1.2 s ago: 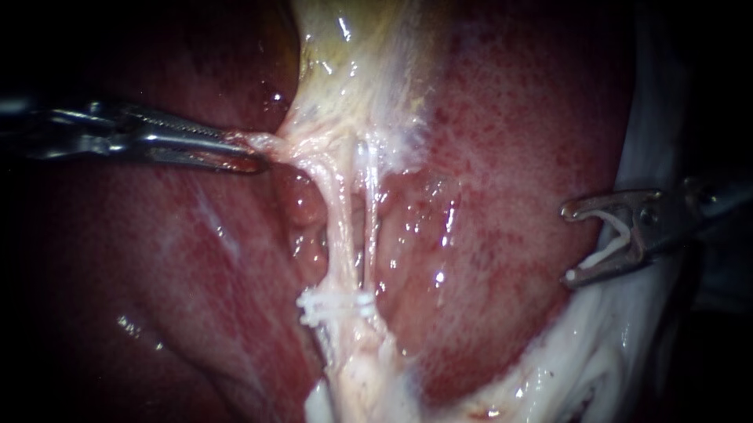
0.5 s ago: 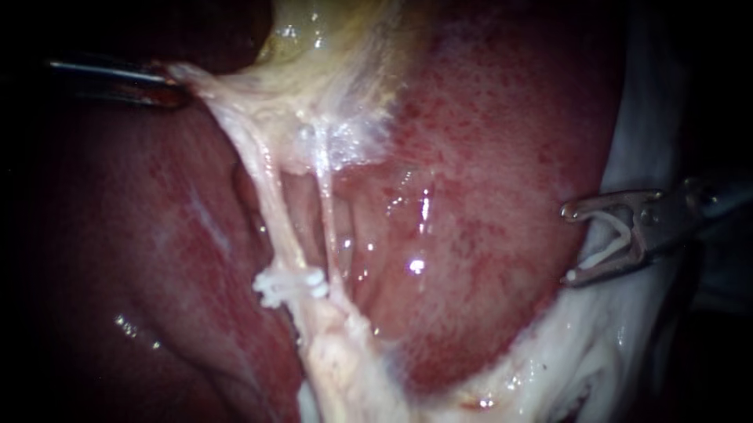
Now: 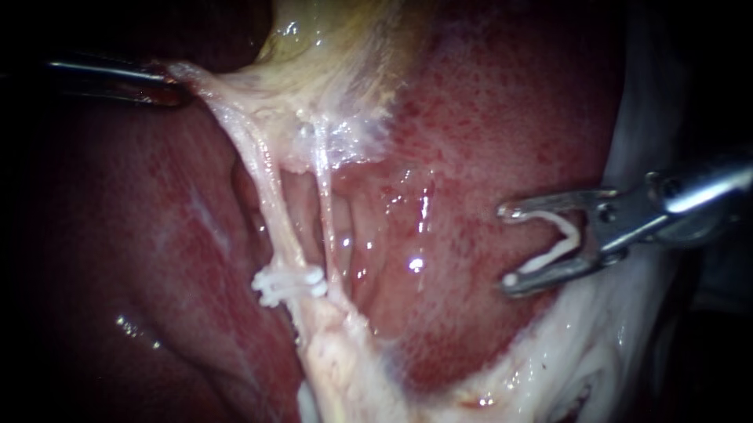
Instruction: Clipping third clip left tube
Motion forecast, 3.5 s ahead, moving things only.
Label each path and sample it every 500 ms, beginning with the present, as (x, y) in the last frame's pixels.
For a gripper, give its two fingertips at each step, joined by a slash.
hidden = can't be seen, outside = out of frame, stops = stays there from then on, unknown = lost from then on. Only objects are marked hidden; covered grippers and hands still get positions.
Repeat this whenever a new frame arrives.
white surgical clip: (545, 241) (419, 236) (367, 234) (333, 232) (302, 226) (273, 217) (264, 208) (261, 200)
right gripper: (498, 211)/(504, 287) (376, 206)/(369, 279) (327, 205)/(316, 273) (297, 206)/(283, 268) (266, 201)/(251, 258) (235, 190)/(219, 246) (222, 190)/(211, 227) (215, 192)/(208, 207)

